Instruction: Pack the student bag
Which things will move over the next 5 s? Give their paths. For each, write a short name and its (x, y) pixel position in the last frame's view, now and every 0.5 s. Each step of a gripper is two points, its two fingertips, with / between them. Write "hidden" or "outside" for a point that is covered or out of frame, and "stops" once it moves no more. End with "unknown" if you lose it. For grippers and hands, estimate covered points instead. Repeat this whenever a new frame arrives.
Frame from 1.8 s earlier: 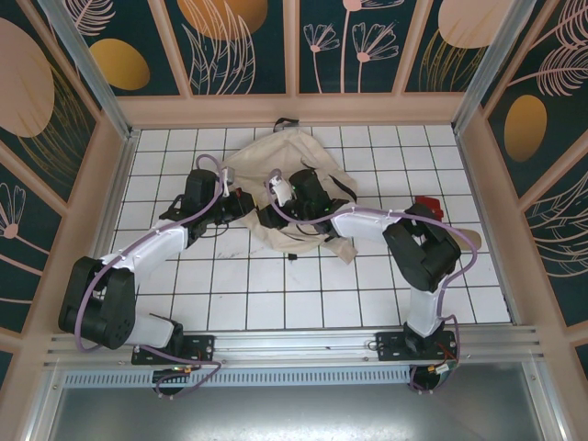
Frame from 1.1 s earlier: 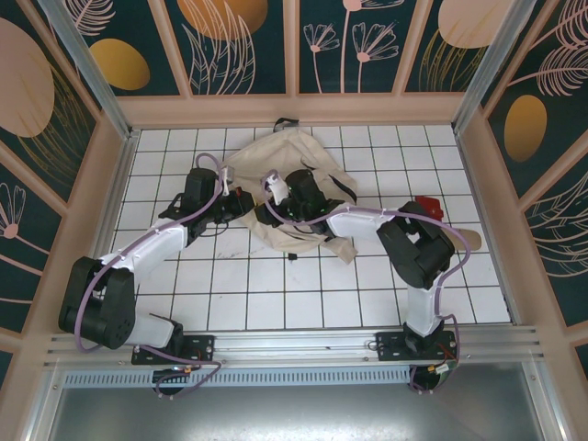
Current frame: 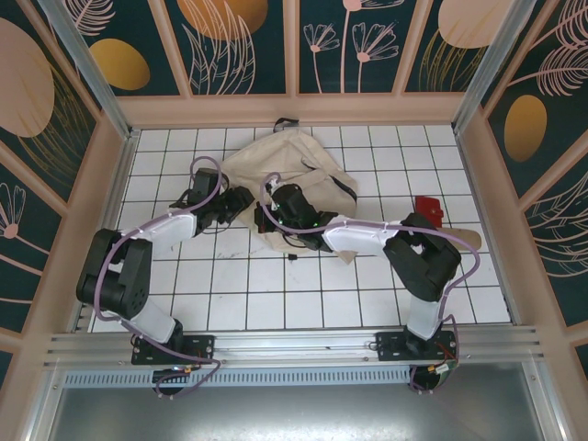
robot's left gripper: (242, 207)/(251, 199) (245, 203)/(246, 203) (244, 203)/(244, 203) (244, 200)/(244, 200) (232, 199)/(239, 193) (242, 224)/(250, 214) (257, 225)/(263, 215) (260, 221)/(260, 221) stops
robot's right gripper: (256, 214)/(256, 214) (264, 214)/(264, 214) (281, 226)/(281, 226) (293, 219)/(293, 219) (281, 216)/(281, 216) (269, 223)/(270, 223) (275, 227)/(275, 227) (270, 225)/(271, 225) (273, 220)/(273, 220) (290, 222)/(291, 222) (299, 221)/(299, 221)

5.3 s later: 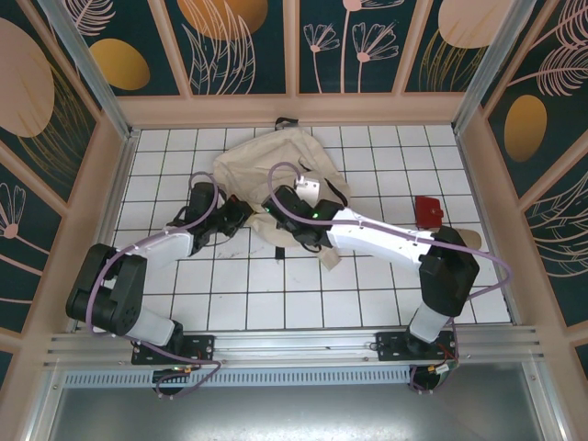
beige backpack: (280, 187) (278, 186) (275, 188) (271, 190) (271, 191) (271, 191) (271, 191) (266, 189) (260, 190) (253, 193) (253, 194)
robot's left gripper: (251, 210)/(251, 210) (245, 204)/(245, 204) (221, 208)/(230, 196) (233, 235)/(241, 222) (244, 226)/(244, 225) (245, 225)/(245, 225) (240, 225)/(241, 225) (227, 221)/(227, 221) (198, 222)/(210, 207) (213, 239)/(222, 223) (222, 229)/(222, 229)
robot's right gripper: (298, 211)/(298, 211) (305, 211)/(305, 211) (280, 211)/(280, 211) (267, 216)/(267, 216) (267, 228)/(267, 228) (274, 223)/(274, 223) (296, 218)/(296, 218) (321, 203)/(321, 203) (287, 214)/(288, 214) (255, 223)/(255, 223) (259, 229)/(259, 229)

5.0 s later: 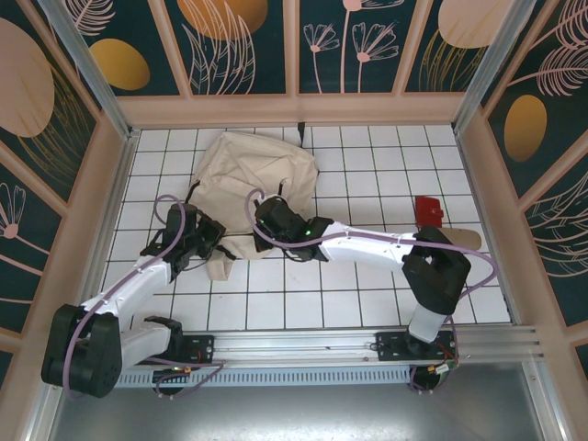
beige backpack: (253, 194) (253, 194) (254, 194) (256, 194) (258, 193) (265, 196) (288, 206) (288, 206) (289, 208) (290, 212) (292, 216)
robot's left gripper: (222, 229)/(222, 229) (220, 232)/(220, 231) (220, 232)/(220, 231) (220, 232)/(221, 231) (221, 230)/(221, 229) (204, 224)/(221, 209) (208, 213)/(229, 199) (210, 206)/(231, 194) (226, 208)/(247, 197) (249, 196)/(270, 188) (291, 192)/(312, 187)
robot's right gripper: (260, 229)/(260, 229) (281, 215)/(281, 215) (292, 204)/(293, 204) (294, 200)/(294, 200) (295, 195)/(295, 195) (325, 199)/(326, 199) (338, 189)/(358, 193) (321, 204)/(340, 209) (298, 244)/(316, 245) (305, 250)/(324, 251) (351, 197)/(367, 205)

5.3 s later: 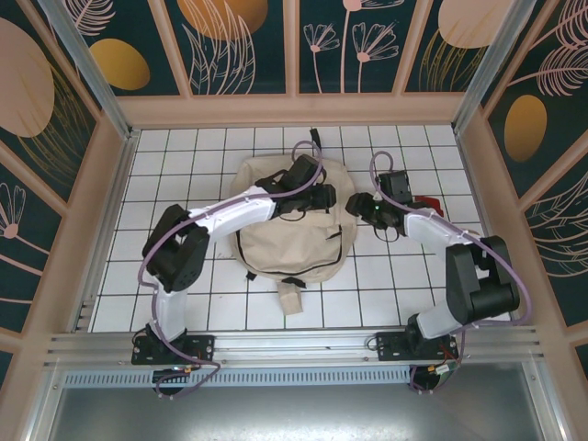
robot's left gripper: (315, 198)/(330, 196) (320, 199)/(331, 198) (327, 204)/(332, 203) (326, 203)/(326, 203) (315, 188)/(315, 188) (285, 196)/(285, 196) (293, 192)/(301, 191) (293, 199)/(303, 197) (293, 202)/(304, 199) (296, 204)/(306, 201) (306, 206)/(311, 205)
robot's right gripper: (350, 206)/(364, 214) (350, 208)/(362, 215) (346, 212)/(357, 218) (347, 213)/(357, 219) (351, 216)/(353, 217) (352, 215)/(352, 215) (347, 206)/(358, 210) (315, 214)/(319, 216) (306, 222)/(308, 223) (321, 213)/(326, 215) (329, 213)/(334, 216)

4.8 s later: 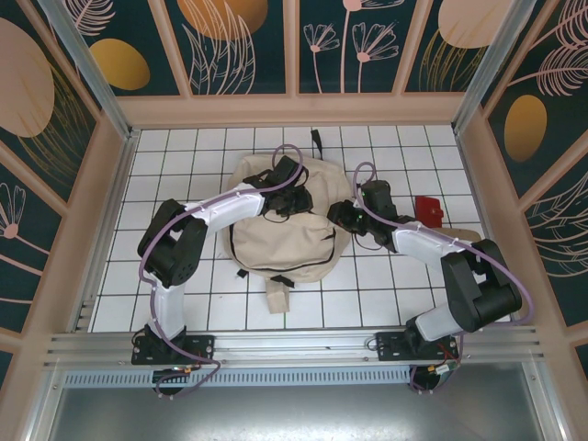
robot's left gripper: (302, 206)/(308, 205) (306, 207)/(313, 205) (301, 203)/(309, 201) (298, 204)/(306, 202) (295, 203)/(303, 203) (296, 203)/(303, 203) (297, 202)/(297, 202) (280, 196)/(280, 196) (245, 190)/(245, 190) (233, 195)/(233, 195) (234, 198)/(234, 198)
robot's right gripper: (328, 213)/(333, 216) (329, 213)/(336, 217) (325, 215)/(332, 220) (313, 220)/(316, 221) (313, 218)/(315, 219) (314, 218)/(314, 218) (314, 218)/(314, 218) (319, 220)/(319, 220) (326, 218)/(326, 218) (329, 210)/(329, 210) (308, 180)/(318, 183)

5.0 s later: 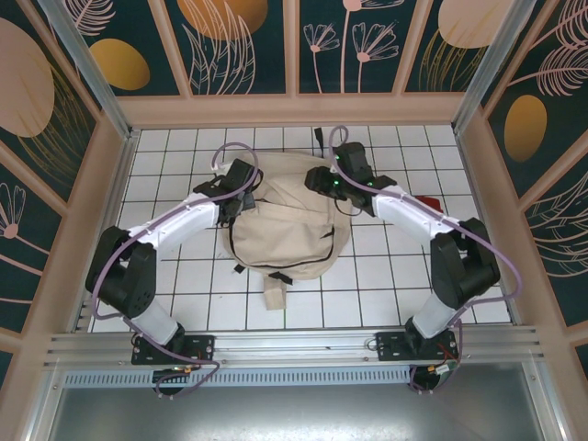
red wallet: (428, 211) (428, 211) (428, 211) (428, 211) (428, 211) (428, 211) (428, 212) (428, 212) (416, 199) stops
tan oblong glasses case: hidden (453, 239) (453, 239) (453, 239) (453, 239) (453, 239) (453, 239) (454, 240) (416, 223) (410, 223) (412, 220)
robot's left gripper: (234, 198)/(234, 198) (234, 206)/(234, 206) (235, 205)/(235, 205) (228, 208)/(238, 206) (210, 203)/(238, 195) (209, 202)/(239, 194) (208, 201)/(238, 194) (209, 201)/(239, 193) stops
robot's right gripper: (308, 180)/(319, 184) (277, 208)/(283, 209) (280, 221)/(285, 221) (324, 179)/(341, 186) (432, 192)/(448, 214) (458, 224)/(471, 253) (454, 218)/(467, 246) (453, 228)/(463, 248) (390, 217)/(408, 230) (388, 200)/(414, 215) (409, 192)/(434, 209)

